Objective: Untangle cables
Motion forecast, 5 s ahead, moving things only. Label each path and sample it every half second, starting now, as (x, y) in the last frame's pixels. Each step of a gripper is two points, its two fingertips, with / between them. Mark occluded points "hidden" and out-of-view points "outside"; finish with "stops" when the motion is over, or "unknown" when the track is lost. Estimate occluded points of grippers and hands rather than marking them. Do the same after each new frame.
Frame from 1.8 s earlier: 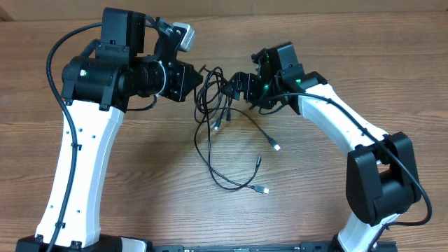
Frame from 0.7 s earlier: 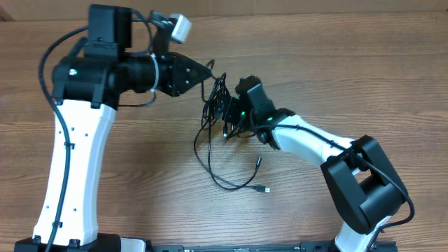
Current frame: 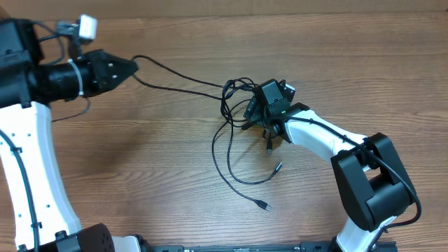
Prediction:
black cable with silver plugs: (203, 91) (188, 99) (193, 105) (200, 107) (211, 111) (229, 118) (236, 123) stops
long black USB cable: (238, 139) (244, 140) (259, 141) stops
short black USB cable: (245, 139) (252, 139) (278, 132) (279, 129) stops
robot's left gripper: (131, 66)/(131, 66) (98, 82)/(98, 82) (84, 91)/(85, 91) (89, 91)/(89, 91) (126, 93)/(126, 93) (177, 108)/(177, 108) (198, 133)/(198, 133) (163, 130)/(183, 131) (173, 103)/(191, 102) (208, 89)/(217, 87) (218, 97)/(229, 93)
robot's right gripper: (254, 109)/(277, 122) (280, 117)/(305, 129) (308, 120)/(334, 132) (302, 119)/(330, 131) (291, 121)/(320, 133) stops

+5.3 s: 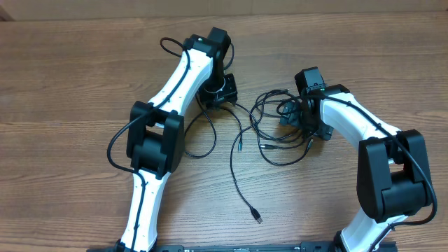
black cable with silver plugs: (234, 125) (234, 125) (234, 125) (232, 123) (216, 104) (154, 97) (99, 100) (74, 113) (64, 119) stops
long black USB cable: (259, 143) (259, 143) (259, 143) (255, 143) (248, 138) stops
short black USB cable: (280, 127) (280, 127) (280, 127) (274, 126) (264, 120) stops
robot's left gripper: (222, 108)/(235, 104) (227, 108)/(239, 104) (243, 114)/(256, 109) (241, 111)/(241, 111) (219, 59)/(220, 59) (129, 47)/(130, 47) (121, 86)/(121, 86) (77, 104)/(78, 104) (78, 105)/(90, 96) (135, 80)/(144, 76) (222, 87)/(229, 87)
robot's right gripper: (288, 121)/(318, 133) (288, 121)/(318, 133) (288, 121)/(318, 133) (288, 120)/(317, 132) (283, 122)/(311, 134) (283, 122)/(311, 134) (283, 122)/(311, 134) (282, 120)/(311, 133) (283, 120)/(310, 132) (280, 117)/(302, 130) (297, 123)/(309, 133)

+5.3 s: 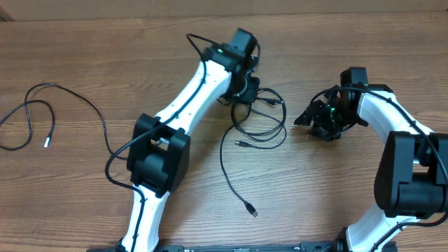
long black USB cable: (246, 137) (248, 134) (249, 132) (254, 117) (270, 69) (273, 68) (269, 62) (229, 48) (160, 45) (140, 79) (163, 93)
short black USB cable: (262, 120) (262, 119) (261, 118) (262, 114) (264, 98) (267, 101) (272, 103) (284, 106) (284, 101) (279, 97) (279, 97)
robot's left gripper: (243, 98)/(251, 99) (247, 109)/(256, 110) (249, 114)/(249, 114) (257, 83)/(257, 83) (264, 38)/(264, 38) (278, 41)/(278, 41) (269, 30)/(269, 30) (191, 0)/(192, 0) outside (121, 10)/(121, 10) (120, 24)/(120, 24)
robot's right gripper: (297, 124)/(309, 133) (296, 123)/(309, 134) (295, 123)/(309, 134) (298, 125)/(300, 127) (290, 88)/(303, 97) (279, 89)/(294, 98) (273, 82)/(290, 94) (297, 96)/(314, 107) (325, 102)/(346, 118) (315, 106)/(339, 122) (302, 105)/(327, 123)

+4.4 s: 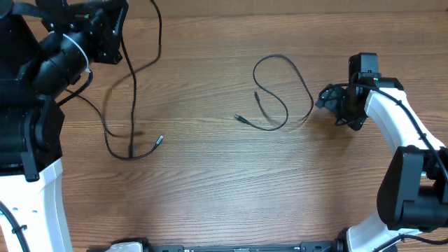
black cable with silver plugs: (64, 120) (64, 120) (64, 128) (63, 134) stops
long black USB cable: (133, 77) (167, 89) (149, 109) (143, 117) stops
short black USB cable: (279, 97) (279, 97) (279, 97) (279, 97) (279, 97) (279, 97) (279, 97) (279, 97) (279, 97) (278, 97) (270, 85)
robot's left gripper: (122, 4)/(122, 4) (119, 21)/(119, 21) (89, 44)/(89, 44) (92, 80)/(115, 65) (122, 64)/(123, 63) (167, 72)/(177, 69) (208, 79)/(231, 79) (243, 110)/(275, 104) (248, 129)/(273, 115) (259, 119)/(259, 119) (229, 83)/(229, 83)
robot's right gripper: (320, 105)/(343, 121) (303, 105)/(327, 123) (302, 106)/(326, 123) (302, 104)/(326, 121) (301, 108)/(305, 110) (295, 105)/(313, 116) (318, 106)/(342, 127) stops

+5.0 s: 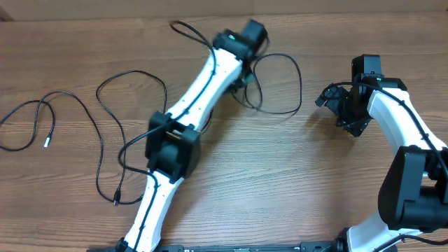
short black USB cable: (270, 85) (216, 72) (162, 85) (161, 90) (159, 95) stops
robot's left gripper: (229, 83)/(229, 83) (151, 38)/(152, 38) (95, 59)/(97, 57) (82, 75)/(112, 51) (82, 75)/(112, 52) (80, 74)/(110, 50) (32, 82)/(69, 45) (102, 96)/(137, 76) (123, 132)/(154, 120) (127, 160)/(156, 148) (122, 151)/(154, 145)

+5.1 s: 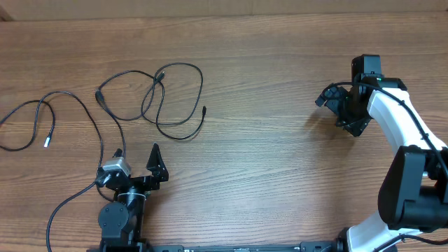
robot's right gripper: (320, 105)/(344, 127) (320, 105)/(344, 127) (321, 88)/(346, 111) (377, 110)/(404, 125) (374, 168)/(399, 175) (387, 161)/(411, 153) (378, 166)/(425, 145) (339, 138)/(376, 130) (321, 140)/(354, 140) stops

